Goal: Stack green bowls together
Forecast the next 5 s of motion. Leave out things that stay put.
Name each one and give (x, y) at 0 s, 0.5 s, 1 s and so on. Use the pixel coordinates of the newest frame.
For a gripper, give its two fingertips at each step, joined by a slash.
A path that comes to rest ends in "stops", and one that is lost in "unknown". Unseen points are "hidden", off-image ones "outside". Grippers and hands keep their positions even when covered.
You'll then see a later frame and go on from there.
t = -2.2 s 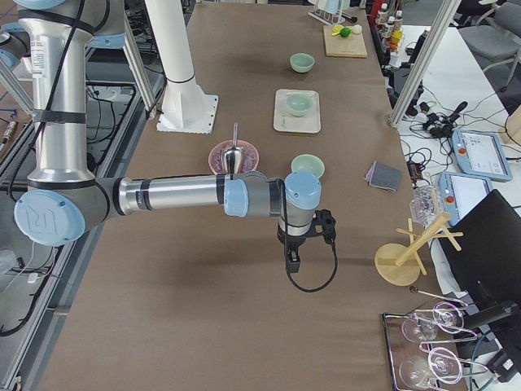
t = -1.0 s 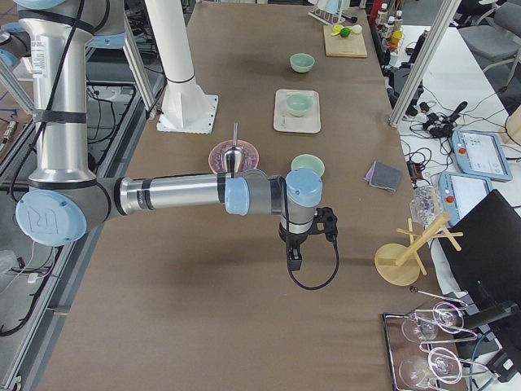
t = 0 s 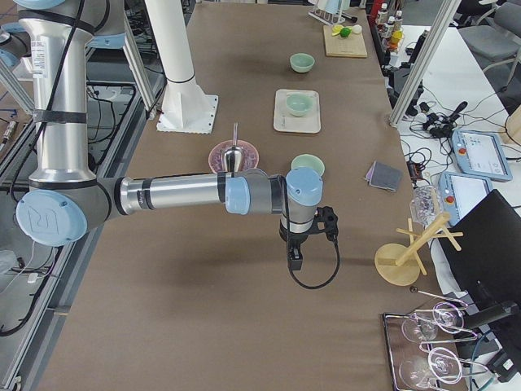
robot's left gripper: outside outside outside outside outside outside outside/(302, 2) (307, 1)/(307, 7) (308, 17)/(309, 23) (311, 30)/(312, 37) (310, 44)/(311, 50)
robot's right gripper: (288, 238)/(292, 266) (288, 239)/(292, 266) (288, 239)/(293, 266) (289, 237)/(294, 265) (290, 235)/(295, 262) (293, 230)/(299, 257) (298, 221)/(307, 246) (302, 213)/(306, 238) (300, 207)/(304, 231) (302, 200)/(305, 224) (305, 192)/(308, 215)

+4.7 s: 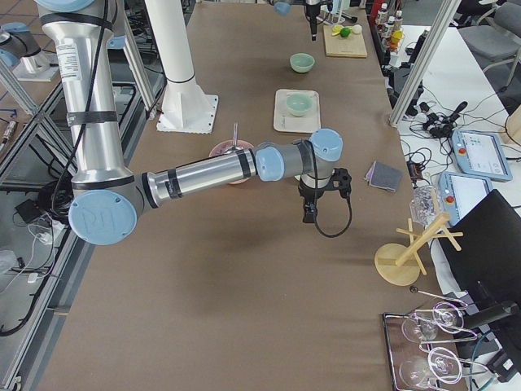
green bowl: (302, 63) (302, 63) (302, 63) (302, 63) (302, 63) (302, 62) (303, 61) (306, 62) (314, 65) (315, 77) (313, 81)
robot's left gripper: (311, 35)/(312, 42) (309, 46)/(309, 52) (306, 52)/(306, 56) (305, 55)/(305, 57) (304, 55)/(304, 57) (303, 56)/(303, 57) (301, 54)/(301, 54) (307, 54)/(307, 55) (312, 59)/(312, 59) (311, 68)/(312, 68) (308, 76)/(308, 77)
robot's right gripper: (303, 196)/(306, 220) (305, 191)/(308, 214) (305, 189)/(307, 211) (304, 189)/(307, 211) (303, 189)/(306, 211) (303, 189)/(306, 211) (304, 188)/(307, 210) (312, 175)/(317, 196) (319, 163)/(325, 182) (322, 165)/(327, 184) (316, 161)/(319, 179)

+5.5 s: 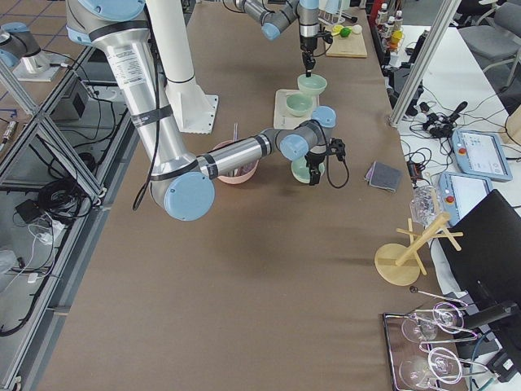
green bowl: (312, 85) (312, 84) (312, 84) (308, 86) (305, 89) (302, 91) (299, 94) stops
green bowl: (308, 169) (307, 168) (306, 167) (308, 160) (310, 152) (311, 150) stops
robot's left gripper: (308, 77)/(308, 77) (307, 76)/(308, 76) (307, 76)/(307, 76) (307, 77)/(307, 77) (301, 81)/(302, 81) (294, 84)/(294, 84) (293, 86)/(293, 86) (293, 88)/(294, 88) stops
robot's right gripper: (308, 167)/(312, 184) (307, 175)/(309, 185) (307, 180)/(307, 181) (308, 172)/(308, 173) (312, 163)/(312, 164) (314, 161)/(314, 162) stops

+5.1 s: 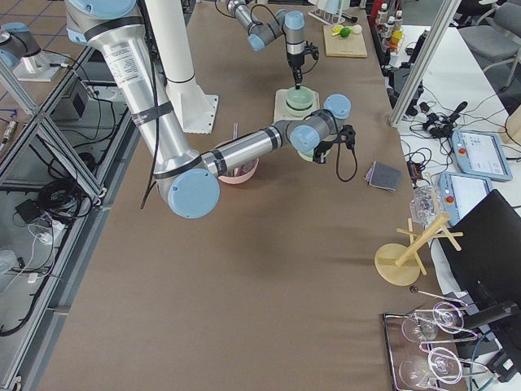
green bowl: (313, 147) (313, 147) (314, 145) (315, 142) (316, 140) (316, 124) (311, 113) (305, 104) (300, 97) stops
robot's left gripper: (297, 89)/(297, 89) (298, 90)/(298, 90) (298, 90)/(298, 91) (299, 89)/(300, 91) (304, 76)/(308, 84) (309, 59)/(312, 66) (311, 44)/(312, 51) (313, 39)/(314, 45) stops
robot's right gripper: (315, 159)/(315, 160) (315, 159)/(315, 160) (315, 160)/(315, 161) (315, 159)/(315, 160) (316, 152)/(316, 153) (316, 138)/(316, 139) (311, 120)/(311, 121) (305, 110)/(305, 111) (298, 109)/(298, 110) (300, 105)/(300, 106) (298, 103)/(298, 103)

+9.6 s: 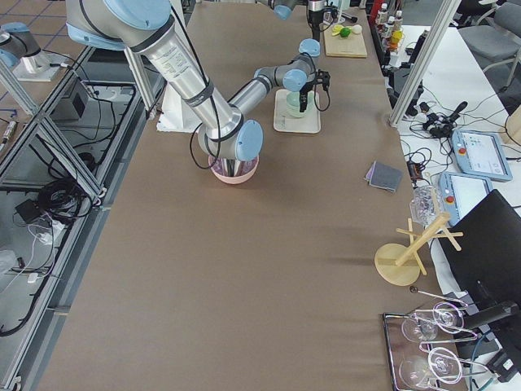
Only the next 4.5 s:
robot's left gripper: (314, 42)/(315, 49) (315, 40)/(316, 47) (319, 27)/(319, 35) (320, 9)/(320, 18) outside/(316, 8) outside/(315, 6) outside/(312, 6) outside/(305, 5) outside outside
robot's right gripper: (301, 100)/(301, 112) (304, 98)/(304, 113) (313, 115)/(315, 132) (322, 154)/(328, 173) (324, 188)/(334, 208) (319, 221)/(329, 245) (317, 229)/(326, 254) (311, 239)/(319, 265) (292, 245)/(298, 272) (291, 244)/(296, 272)

